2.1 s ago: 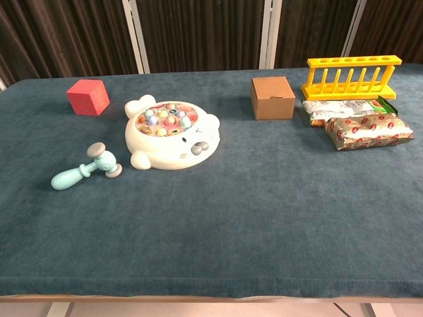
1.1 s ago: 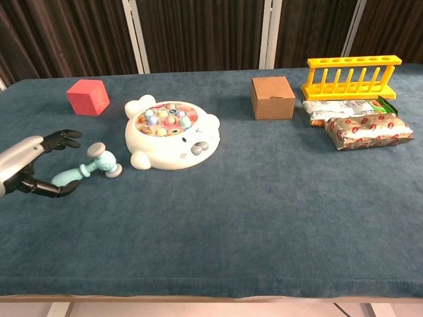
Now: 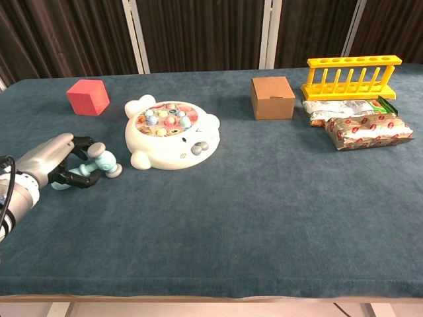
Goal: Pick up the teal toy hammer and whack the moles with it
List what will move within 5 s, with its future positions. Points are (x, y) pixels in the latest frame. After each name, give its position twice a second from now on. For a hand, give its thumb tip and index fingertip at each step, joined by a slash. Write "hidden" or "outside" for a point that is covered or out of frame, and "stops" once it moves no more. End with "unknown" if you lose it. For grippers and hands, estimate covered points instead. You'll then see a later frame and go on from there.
teal toy hammer: (89, 168) (89, 168) (88, 167) (85, 159) (78, 143) (71, 118) (89, 98) (121, 95) (136, 97) (140, 101) (147, 99)
left robot hand: (100, 172)/(98, 147) (97, 172)/(96, 152) (96, 172)/(96, 153) (93, 164)/(95, 146) (87, 148)/(90, 131) (79, 123)/(82, 106) (95, 103)/(96, 87) (126, 99)/(127, 84) (139, 102)/(140, 87) (144, 106)/(144, 91) (150, 104)/(151, 90)

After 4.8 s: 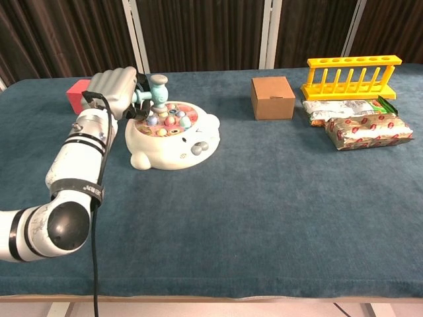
teal toy hammer: (143, 96) (153, 105) (140, 104) (114, 121) (99, 152) (98, 162) (92, 178) (102, 179) (96, 163) (94, 169) (93, 167)
left robot hand: (147, 100)/(147, 87) (155, 110)/(156, 96) (144, 109)/(145, 94) (120, 126)/(122, 110) (104, 157)/(107, 142) (103, 168)/(107, 153) (96, 187)/(102, 169) (106, 188)/(114, 170) (101, 180)/(108, 151) (93, 181)/(99, 152) (87, 175)/(96, 147)

